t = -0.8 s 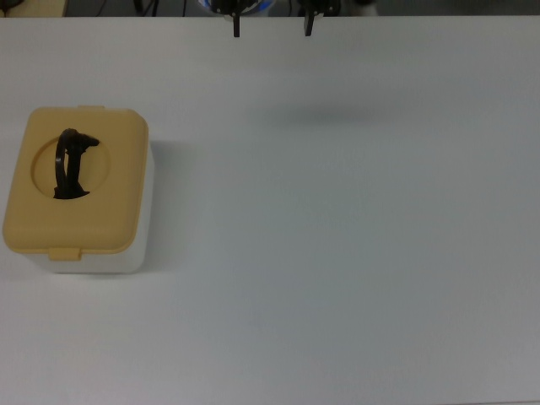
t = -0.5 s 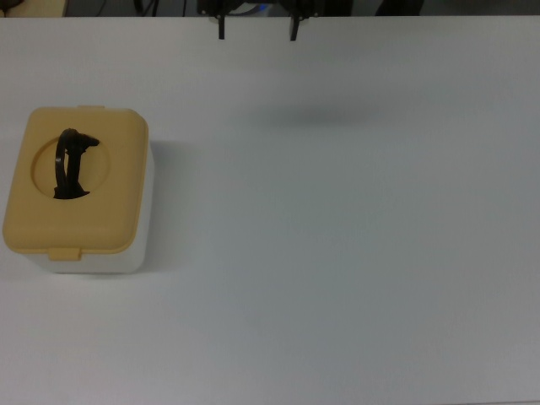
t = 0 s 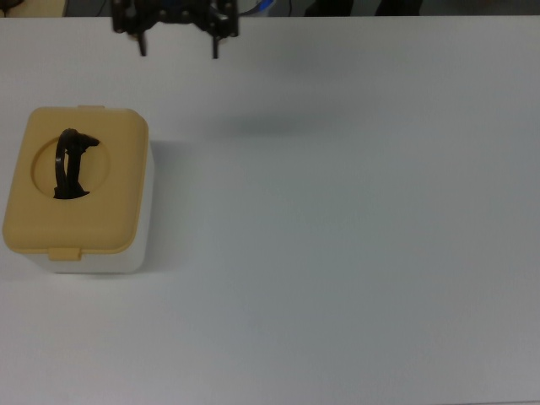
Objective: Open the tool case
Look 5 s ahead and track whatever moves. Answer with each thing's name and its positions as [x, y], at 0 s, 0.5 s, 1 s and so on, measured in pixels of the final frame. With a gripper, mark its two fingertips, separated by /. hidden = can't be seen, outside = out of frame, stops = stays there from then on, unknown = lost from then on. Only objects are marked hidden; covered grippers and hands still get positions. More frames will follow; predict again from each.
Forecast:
yellow lid with black handle: [78, 181] [78, 181] [78, 181] [78, 181] [77, 180] [72, 179] [147, 183] [253, 183] [306, 190] [304, 209] [296, 216]
gripper: [146, 52]/[212, 56] [44, 106]/[109, 116] [18, 136]/[84, 140] [42, 149]/[88, 150] [64, 153]/[75, 154] [58, 151]/[63, 151] [126, 159]/[132, 158] [269, 145]/[274, 144] [306, 164]/[310, 164] [300, 195]/[304, 195] [288, 202]/[304, 202]

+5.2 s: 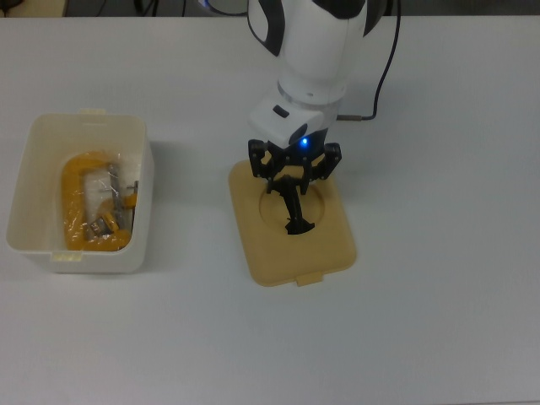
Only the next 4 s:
gripper: [272, 193]/[301, 194] [235, 113]/[293, 113] [175, 49]/[240, 50] [135, 30]/[202, 36] [123, 27]/[190, 35] [116, 23]/[182, 32] [117, 23]/[184, 32] [119, 22]/[186, 30] [125, 23]/[191, 31]

